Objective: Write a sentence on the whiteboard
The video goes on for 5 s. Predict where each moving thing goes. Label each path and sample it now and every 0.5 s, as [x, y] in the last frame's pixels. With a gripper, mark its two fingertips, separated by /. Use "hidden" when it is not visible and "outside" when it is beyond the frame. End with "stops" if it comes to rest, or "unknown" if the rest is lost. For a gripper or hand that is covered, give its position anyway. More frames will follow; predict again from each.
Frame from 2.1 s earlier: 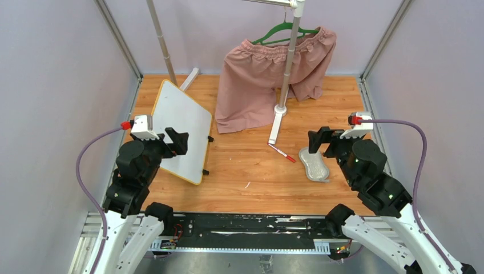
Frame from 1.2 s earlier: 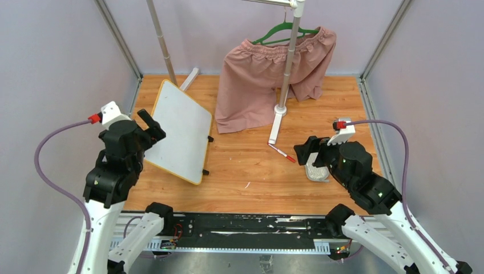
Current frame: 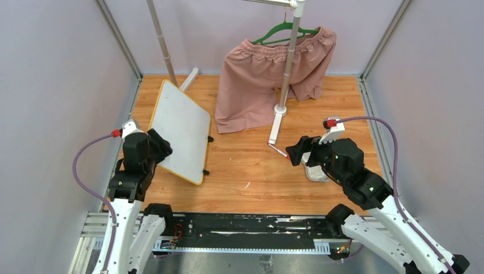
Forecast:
white marker pen: [281, 151] [281, 151] [281, 151] [281, 151] [279, 153] [277, 155] [275, 150] [265, 124] [254, 113] [249, 112] [246, 113]
red marker cap: [291, 159] [291, 159] [291, 159] [291, 159] [289, 161] [284, 165] [280, 164] [264, 143] [247, 133] [242, 133] [239, 134]
robot's left gripper: [155, 150]/[167, 142] [124, 149]/[147, 132] [142, 128]/[167, 123] [175, 128]/[196, 132] [181, 132]/[201, 137] [182, 133]/[202, 137] [186, 135]/[204, 138] [213, 130]/[224, 133] [230, 123]/[237, 129] [239, 126]/[242, 131] [241, 129]/[242, 131]
robot's right gripper: [287, 147]/[308, 143] [284, 147]/[306, 144] [278, 142]/[292, 139] [277, 150]/[285, 147] [277, 153]/[283, 151] [279, 155]/[279, 155] [275, 151]/[275, 151] [264, 124]/[264, 124] [253, 112]/[253, 112] [248, 112]/[248, 112] [246, 113]/[246, 113]

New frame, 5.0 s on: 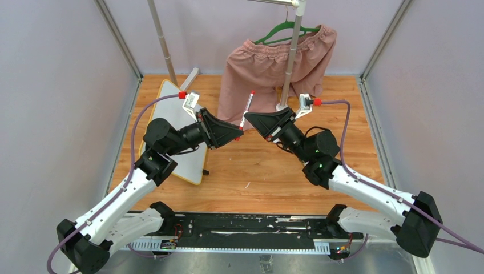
white marker pen: [246, 114] [245, 116] [247, 124] [247, 126] [260, 120] [293, 121] [315, 144] [317, 152] stops
red marker cap: [239, 134] [237, 137] [237, 144] [237, 145] [236, 148] [234, 153] hidden hidden hidden hidden [256, 179]
robot's left gripper: [241, 129]/[242, 131] [239, 133]/[239, 134] [240, 142]/[240, 142] [241, 143]/[241, 144] [240, 145]/[240, 146] [236, 154]/[237, 154] [246, 180]/[247, 180] [255, 175]/[256, 177] [255, 174]/[261, 180] [226, 146]/[249, 155] [196, 174]/[218, 177]
robot's right gripper: [245, 113]/[245, 113] [244, 118]/[248, 115] [244, 134]/[250, 126] [237, 134]/[241, 129] [242, 131]/[243, 131] [277, 117]/[278, 117] [310, 148]/[311, 148] [311, 153]/[311, 152] [311, 153]/[312, 152] [311, 152]/[312, 152] [307, 151]/[307, 151]

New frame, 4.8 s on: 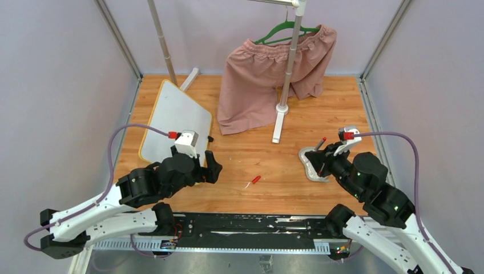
yellow-framed whiteboard: [179, 132] [179, 132] [179, 132] [179, 132] [179, 132] [183, 134] [193, 137] [209, 140] [220, 141] [218, 144] [214, 148]
white marker pen: [315, 151] [312, 151] [309, 150] [306, 150] [301, 149] stops
pink shorts on green hanger: [274, 77] [274, 77] [274, 77] [274, 77] [274, 77] [274, 77] [277, 76] [280, 74] [283, 69] [278, 72] [276, 75]
robot's left gripper: [199, 161]/[221, 165] [188, 176]/[210, 178] [155, 133]/[183, 130] [134, 129]/[159, 117] [150, 134]/[167, 121] [158, 132]/[171, 124] [168, 129]/[180, 123] [185, 127]/[197, 125] [201, 120]/[212, 120] [201, 118]/[212, 119] [189, 124]/[205, 124]
robot's right gripper: [308, 151]/[309, 151] [305, 152]/[306, 152] [302, 151]/[302, 151] [298, 151]/[298, 151] [292, 151]/[293, 151] stops

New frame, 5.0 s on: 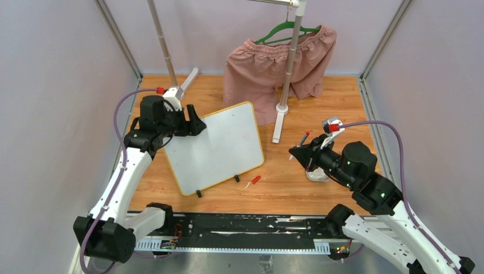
white marker pen: [299, 146] [299, 147] [274, 140] [256, 125] [241, 117] [237, 115] [237, 115] [237, 121] [241, 137] [245, 148] [245, 147]
robot's left gripper: [191, 125]/[205, 125] [166, 116]/[188, 113] [193, 117]/[207, 123] [214, 121]/[222, 134] [220, 122]/[225, 131] [223, 124]/[225, 129] [223, 126]/[224, 127] [224, 130]/[224, 132] [229, 152]/[229, 153] stops
robot's right gripper: [291, 147]/[292, 147] [291, 149]/[292, 149] [265, 143]/[266, 143] [238, 123]/[239, 123] [226, 120]/[226, 119] [222, 118]/[222, 118] [222, 118]/[222, 118] [249, 134]/[256, 122] [272, 158]/[279, 142] [253, 159]/[260, 143] [239, 152]/[244, 142]

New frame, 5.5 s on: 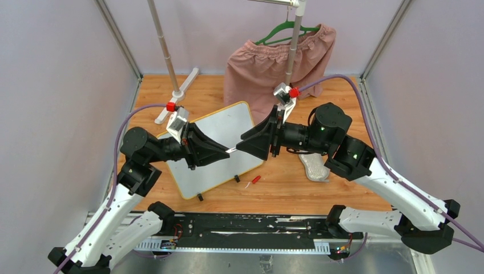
white marker pen: [246, 146] [247, 144] [247, 144] [247, 145] [246, 145] [246, 146] [246, 151] [245, 154] [247, 152] [251, 154] [253, 155]
robot's left gripper: [229, 152]/[229, 154] [230, 151]/[229, 153] [230, 151]/[229, 153] [229, 151]/[229, 152] [229, 151]/[229, 153] [229, 143]/[229, 159] [174, 126]/[194, 134] [151, 136]/[176, 131] [145, 147]/[167, 136] [162, 162]/[179, 150] [179, 159]/[191, 150]
robot's right gripper: [237, 145]/[241, 137] [237, 148]/[240, 142] [232, 145]/[234, 141] [235, 147]/[236, 145] [234, 148]/[236, 144] [233, 147]/[234, 145] [245, 149]/[246, 148] [231, 154]/[232, 153] [236, 152]/[237, 151] [241, 154]/[242, 152] [243, 153]/[244, 151]

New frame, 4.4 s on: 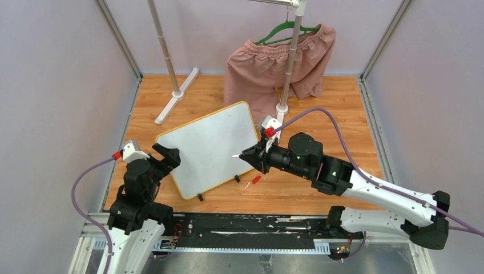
white marker pen: [251, 154] [253, 155] [254, 156] [249, 155] [236, 154] [238, 153] [239, 152] [233, 152] [224, 153] [216, 150] [206, 151]
robot's left gripper: [159, 161]/[176, 148] [177, 160]/[189, 150] [191, 151]/[200, 145] [177, 151]/[190, 143] [162, 157]/[174, 148] [160, 152]/[177, 142] [159, 148]/[178, 140] [161, 148]/[180, 142] [163, 148]/[181, 143] [161, 150]/[176, 145] [159, 151]/[173, 146]
robot's right gripper: [240, 154]/[241, 152] [243, 153]/[244, 151] [245, 155]/[245, 153] [239, 154]/[240, 153] [223, 152]/[224, 151] [226, 151]/[228, 150] [230, 150]/[231, 148] [223, 151]/[224, 150] [214, 151]/[215, 150] [206, 146]/[207, 144] [194, 148]/[195, 146]

